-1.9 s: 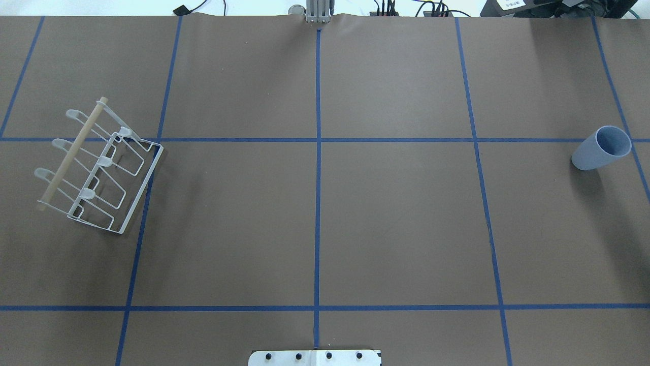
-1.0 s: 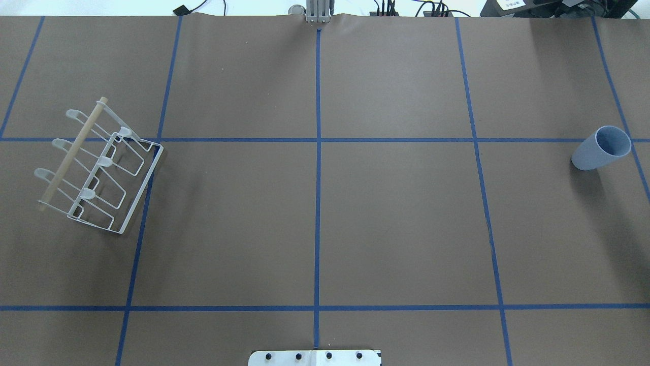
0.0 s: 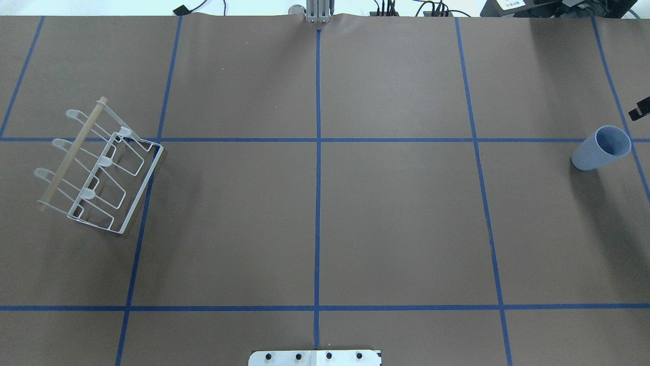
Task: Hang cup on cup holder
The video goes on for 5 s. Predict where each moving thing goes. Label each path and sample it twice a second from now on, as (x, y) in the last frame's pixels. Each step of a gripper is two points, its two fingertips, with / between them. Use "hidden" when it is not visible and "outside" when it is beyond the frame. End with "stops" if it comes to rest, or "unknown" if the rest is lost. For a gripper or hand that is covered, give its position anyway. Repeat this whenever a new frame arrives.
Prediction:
light blue cup: (601, 148) (601, 148) (601, 148) (601, 148) (600, 148) (592, 148) (551, 116) (481, 95) (397, 106) (347, 122) (326, 134)
robot's left gripper: outside outside outside outside outside outside outside outside outside (25, 84)/(36, 56) (93, 95)/(96, 57)
robot's right gripper: (632, 116)/outside (619, 122)/outside (610, 135)/(640, 128) (611, 145)/(640, 139) (609, 149)/(631, 144) (609, 144)/(610, 144) (567, 115)/(568, 115) (496, 92)/(498, 92) (416, 110)/(418, 110) (365, 131)/(366, 131) (346, 141)/(346, 142)

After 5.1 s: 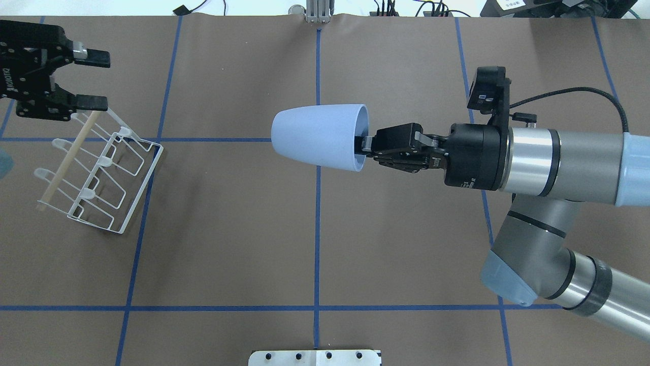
light blue cup: (322, 136) (313, 161) (314, 175) (323, 173) (327, 176) (327, 180) (327, 185) (327, 187) (327, 189) (326, 191) (322, 193)
robot's left gripper: (106, 100)/(108, 60) (168, 116)/(163, 69) (222, 128)/(211, 75) (246, 145)/(237, 92) (263, 164)/(258, 114) (281, 191)/(280, 145) (289, 209)/(291, 166) (294, 208)/(296, 167) (296, 207)/(298, 168) (300, 205)/(303, 174) (296, 207)/(299, 177)
robot's right gripper: (343, 145)/(343, 146) (330, 173)/(330, 174) (331, 182)/(331, 183) (338, 178)/(337, 179) (338, 183)/(337, 183) (338, 188)/(337, 189) (338, 191)/(337, 192) (338, 193)/(337, 193) (338, 194)/(337, 195) (337, 196)/(336, 198) (358, 193)/(347, 203)

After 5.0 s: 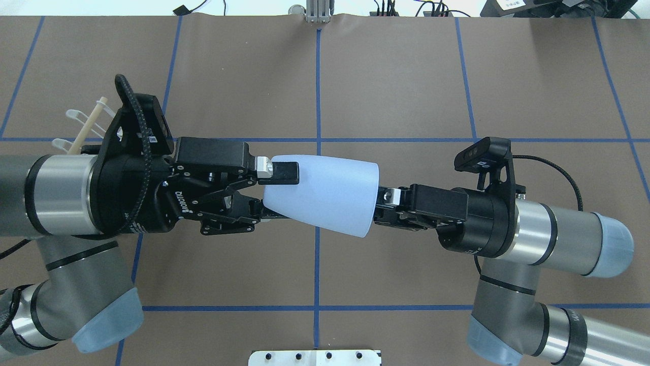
light blue cup: (323, 193) (304, 178) (261, 126) (205, 101) (162, 110) (122, 120) (117, 112) (116, 112) (117, 114) (119, 119) (141, 145)
robot's left gripper: (297, 207)/(299, 176) (280, 195)/(283, 165) (236, 137)/(247, 112) (179, 106)/(200, 90) (127, 113)/(158, 110) (93, 111)/(128, 115) (89, 101)/(124, 109) (89, 100)/(124, 110) (95, 103)/(129, 112) (98, 107)/(130, 115) (93, 110)/(137, 122)
robot's right gripper: (353, 193)/(343, 203) (424, 173)/(417, 178) (483, 122)/(489, 126) (537, 58)/(569, 56) (597, 78)/(634, 66) (634, 107)/outside outside stops

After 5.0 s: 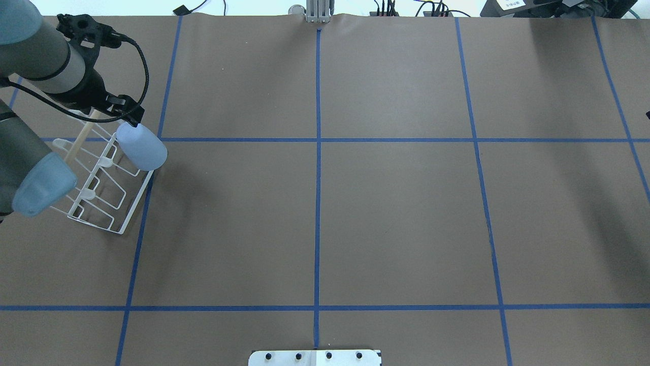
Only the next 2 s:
robot's left gripper: (93, 110)/(137, 122) (78, 95)/(124, 106) outside/(11, 87) outside outside
robot's right gripper: (649, 117)/outside outside outside outside outside

